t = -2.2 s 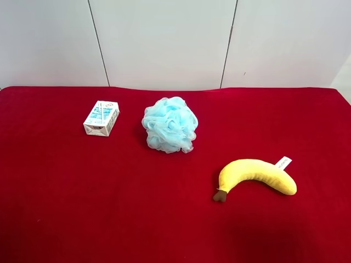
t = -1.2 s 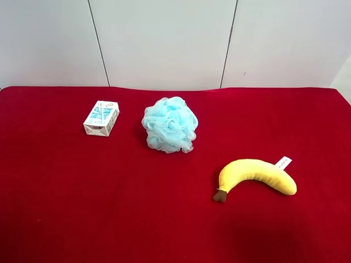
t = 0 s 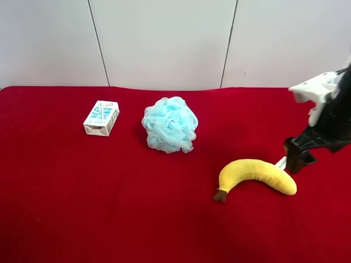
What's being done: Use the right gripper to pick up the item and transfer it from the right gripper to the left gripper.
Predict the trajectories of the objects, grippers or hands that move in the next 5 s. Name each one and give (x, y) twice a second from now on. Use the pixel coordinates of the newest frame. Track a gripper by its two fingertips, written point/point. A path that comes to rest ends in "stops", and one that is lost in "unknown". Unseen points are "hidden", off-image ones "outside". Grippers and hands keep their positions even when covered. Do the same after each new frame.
yellow plush banana: (254, 173) (255, 173) (257, 166) (259, 159) (250, 133) (220, 116) (198, 111) (193, 106) (189, 101) stops
left gripper: outside outside outside outside outside outside (29, 178)/(38, 163) (86, 161)/(94, 143) (143, 144)/(151, 124) (161, 139)/(169, 118) (161, 139)/(169, 119)
right gripper: (292, 172)/(287, 151) (277, 189)/(273, 169) (275, 180)/(275, 163) (274, 170)/(277, 157) (271, 151)/(276, 134) (248, 141)/(252, 121) (227, 137)/(232, 117) (220, 131)/(226, 112) (214, 124)/(220, 107) (220, 129)/(225, 106) (229, 136)/(233, 106)

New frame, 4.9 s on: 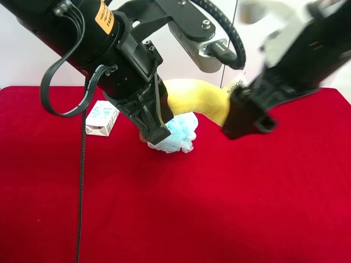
yellow plush banana: (189, 102) (190, 103) (192, 102) (194, 100) (188, 101) (161, 116) (77, 135) (79, 154) (77, 167) (72, 177) (71, 179)
left gripper: (161, 139)/(169, 118) (160, 140)/(168, 119) (162, 139)/(169, 118) (164, 137)/(171, 117) (160, 139)/(167, 119) (139, 148)/(143, 131) (54, 166)/(60, 154) (68, 176)/(72, 167) (75, 162)/(73, 145) (77, 132)/(64, 97) outside

